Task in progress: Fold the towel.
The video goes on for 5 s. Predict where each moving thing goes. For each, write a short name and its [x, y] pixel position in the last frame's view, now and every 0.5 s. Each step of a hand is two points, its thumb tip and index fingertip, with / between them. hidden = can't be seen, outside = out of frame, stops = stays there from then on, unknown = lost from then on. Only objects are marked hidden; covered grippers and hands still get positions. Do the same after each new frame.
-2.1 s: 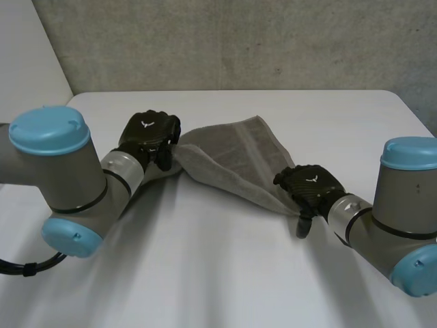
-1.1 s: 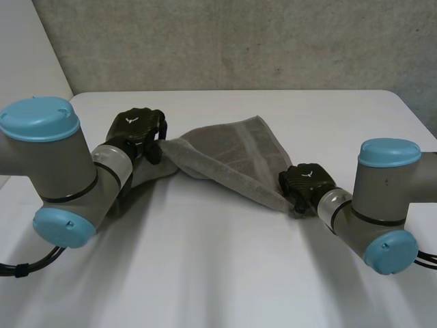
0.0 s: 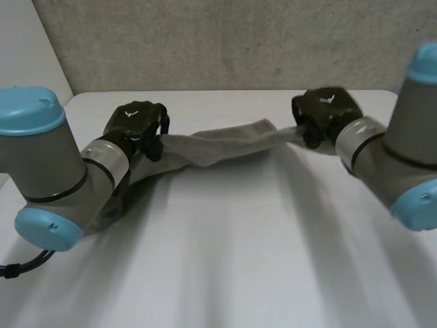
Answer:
gray towel: [197, 156] [212, 175] [215, 168] [218, 161] [230, 180] [238, 173] [243, 149] [249, 126] [243, 96] [229, 62] [228, 107]
left robot hand: [156, 158]/[163, 135] [161, 172]/[171, 150] [165, 188]/[179, 164] [169, 204]/[186, 178] [160, 197]/[180, 153] [141, 173]/[161, 126] [116, 138]/[132, 98] [90, 103]/[103, 70] outside outside [135, 130]/[143, 109]
right robot hand: [311, 143]/[299, 123] [309, 146]/[290, 125] [317, 160]/[297, 137] [325, 175]/[305, 149] [345, 190]/[327, 165] [362, 173]/[345, 147] [378, 136]/[359, 107] [394, 99]/[373, 67] outside outside [324, 133]/[309, 115]

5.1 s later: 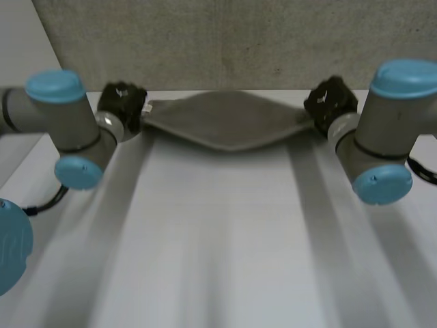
gray towel: [228, 120] [231, 151] [232, 177] [231, 189] [231, 189] [231, 189] [262, 192] [281, 195] [269, 196] [259, 197] [257, 196]
left robot hand: [135, 130]/[143, 109] [97, 147]/[111, 121] [90, 161]/[107, 132] [117, 163]/[133, 125] [120, 169]/[138, 112] [122, 188]/[141, 125] [121, 192]/[140, 126] [139, 193]/[160, 125] [184, 196]/[213, 126] [219, 199]/[248, 129] [209, 202]/[216, 143]
right robot hand: [324, 133]/[309, 115] [360, 150]/[337, 125] [362, 166]/[338, 141] [336, 164]/[318, 133] [347, 168]/[325, 122] [353, 218]/[331, 183] [369, 169]/[352, 140] [370, 141]/[353, 111] [342, 181]/[317, 142] [321, 218]/[291, 172] [330, 241]/[304, 200]

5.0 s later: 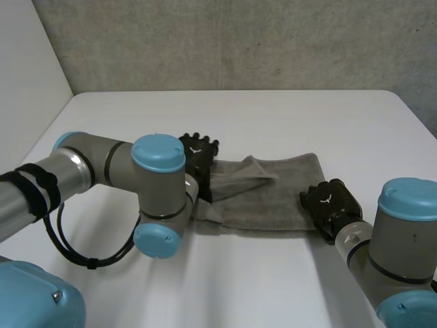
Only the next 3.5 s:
gray towel: [257, 196] [255, 196] [256, 197] [258, 198] [258, 198] [249, 198] [231, 201] [231, 203]
left robot hand: [209, 202]/[216, 143] [195, 207]/[199, 149] [197, 201]/[203, 146] [200, 196]/[207, 143] [195, 188]/[203, 134] [170, 174]/[175, 107] [182, 182]/[188, 114] [203, 213]/[216, 148]
right robot hand: [330, 241]/[304, 200] [325, 235]/[304, 200] [326, 236]/[305, 201] [326, 236]/[306, 201] [326, 228]/[306, 195] [302, 201]/[281, 168] [226, 216]/[201, 172] [264, 213]/[237, 154]

